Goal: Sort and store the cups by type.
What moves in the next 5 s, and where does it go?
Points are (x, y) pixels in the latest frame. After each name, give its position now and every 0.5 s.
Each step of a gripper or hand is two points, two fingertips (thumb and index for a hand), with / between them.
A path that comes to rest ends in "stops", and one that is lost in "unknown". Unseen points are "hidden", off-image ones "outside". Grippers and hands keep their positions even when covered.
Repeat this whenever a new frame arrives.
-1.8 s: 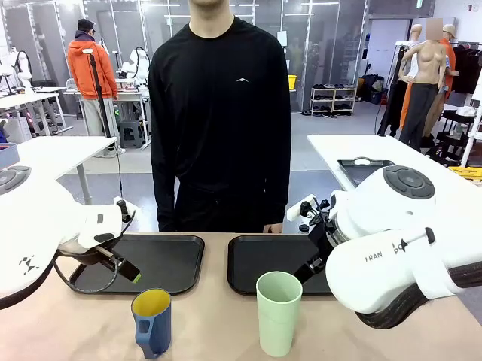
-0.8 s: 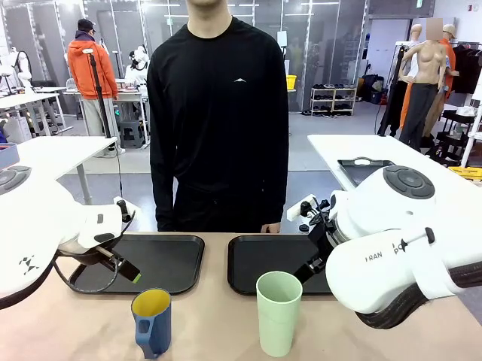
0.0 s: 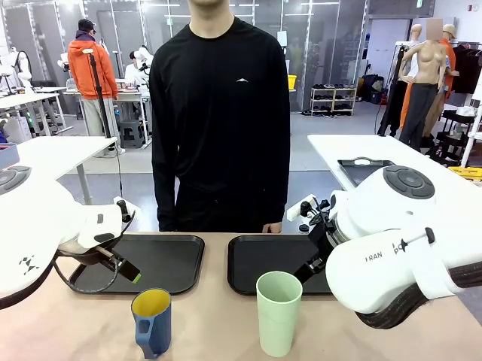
hand on the right: (264, 236)/(270, 247) (264, 236)/(270, 247) (264, 236)/(270, 248) (264, 237)/(270, 248) (264, 237)/(270, 248) (263, 237)/(269, 248) (262, 236)/(268, 247) (262, 236)/(268, 247) (261, 235)/(267, 247) (258, 230)/(264, 240) (247, 180)/(255, 187)
robot's left gripper: (136, 278)/(112, 261) (136, 274)/(111, 257) (140, 237)/(112, 220) (137, 215)/(106, 196) (135, 215)/(104, 196) (131, 216)/(100, 198) (116, 234)/(86, 219) (99, 263)/(69, 252) (87, 276)/(59, 265) (86, 281)/(57, 270) (86, 281)/(58, 270)
robot's right gripper: (325, 259)/(300, 278) (325, 251)/(300, 270) (332, 204)/(301, 226) (342, 177)/(307, 202) (342, 180)/(307, 205) (342, 186)/(308, 210) (349, 209)/(316, 229) (365, 241)/(333, 254) (372, 261)/(341, 272) (375, 265)/(343, 275) (375, 265)/(343, 275)

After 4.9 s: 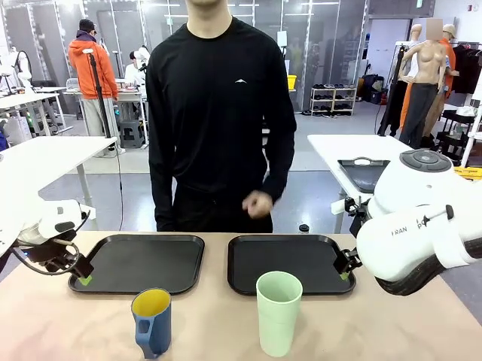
hand on the right: (244, 206)/(252, 213) (258, 76)/(270, 83) (240, 200)/(264, 231) (236, 198)/(262, 227) (238, 202)/(261, 232) (242, 206)/(266, 238) (245, 205)/(268, 236) (244, 205)/(266, 236) (244, 203)/(266, 234) (244, 201)/(266, 230) (242, 200)/(264, 230)
robot's right gripper: (375, 265)/(343, 275) (375, 265)/(343, 275) (375, 265)/(343, 275) (375, 265)/(343, 275) (375, 265)/(343, 275) (373, 260)/(347, 277) (371, 255)/(355, 278) (370, 256)/(355, 279) (386, 263)/(373, 287) (393, 274)/(384, 299) (375, 261)/(370, 287)

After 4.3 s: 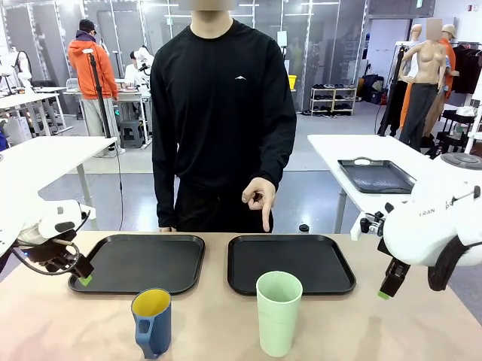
hand on the right: (244, 201)/(267, 230) (243, 200)/(265, 230) (242, 200)/(263, 230) (241, 201)/(261, 231) (240, 202)/(259, 233) (238, 204)/(257, 235) (238, 205)/(257, 237) (238, 206)/(256, 238) (237, 206)/(256, 239) stops
robot's right gripper: (394, 271)/(382, 296) (388, 266)/(380, 291) (359, 271)/(358, 299) (358, 273)/(358, 301) (335, 280)/(346, 310) (315, 278)/(324, 310) (315, 278)/(324, 309) (300, 299)/(315, 332) (293, 288)/(306, 320) (283, 291)/(297, 323) (269, 296)/(283, 327)

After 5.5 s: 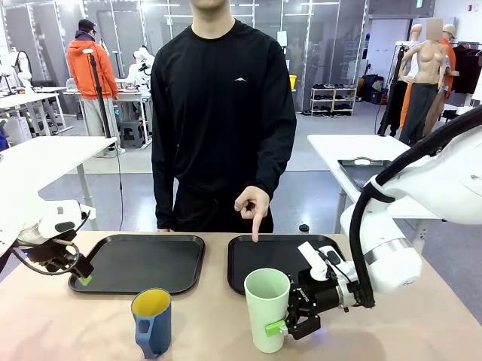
light green cup: (267, 309) (256, 305) (255, 301) (263, 270) (274, 263) stops
hand on the left: (173, 243)/(167, 253) (173, 243)/(167, 253) (173, 243)/(167, 253) (174, 244)/(168, 254) (174, 243)/(168, 254) (174, 242)/(168, 253) (174, 242)/(168, 253) (153, 91)/(141, 110) (169, 204)/(148, 231) (169, 206)/(150, 234) (168, 208)/(152, 238)
hand on the right: (237, 209)/(255, 241) (238, 209)/(256, 241) (233, 205)/(240, 209) (264, 225)/(270, 234) (268, 234)/(273, 245) (267, 235)/(272, 246) (267, 235)/(272, 246) (265, 235)/(270, 246) (262, 235)/(267, 245) (260, 228)/(265, 238) (257, 222)/(263, 232)
robot's right gripper: (252, 299)/(266, 330) (241, 304)/(251, 327) (240, 301)/(249, 320) (244, 266)/(256, 295) (256, 255)/(268, 286) stops

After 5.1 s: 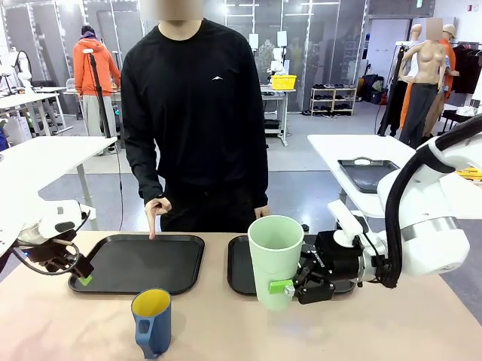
light green cup: (276, 262) (244, 239) (203, 220) (166, 210) (149, 212) (147, 219) (150, 224) (154, 230) (157, 235) stops
hand on the left: (168, 208)/(152, 238) (172, 209)/(153, 240) (174, 210)/(153, 241) (174, 207)/(155, 237) (175, 202)/(157, 232) (175, 200)/(157, 230) (175, 199)/(156, 230) (175, 199)/(156, 230) (175, 200)/(157, 231) (175, 200)/(157, 230) (172, 200)/(157, 223)
hand on the right: (257, 220)/(262, 230) (262, 226)/(268, 237) (265, 232)/(271, 242) (267, 233)/(272, 244) (267, 230)/(271, 239) (266, 227)/(269, 236) stops
robot's right gripper: (255, 254)/(267, 285) (235, 240)/(246, 269) (193, 215)/(199, 237) (156, 207)/(156, 226) (141, 205)/(137, 223) (139, 209)/(135, 226) (143, 218)/(139, 235) (150, 228)/(144, 245) (153, 230)/(146, 246) stops

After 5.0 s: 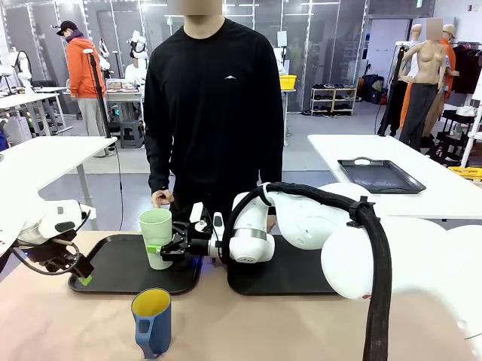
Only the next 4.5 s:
hand on the left: (172, 200)/(157, 223) outside outside outside outside outside outside outside outside (151, 56)/(138, 50)
robot's right gripper: (155, 230)/(147, 247) (161, 232)/(152, 249) (175, 230)/(166, 247) (177, 231)/(169, 248) (177, 231)/(168, 247) (177, 231)/(168, 248) (193, 227)/(182, 244) (227, 230)/(218, 250) (256, 249)/(251, 276) (260, 251)/(255, 279)

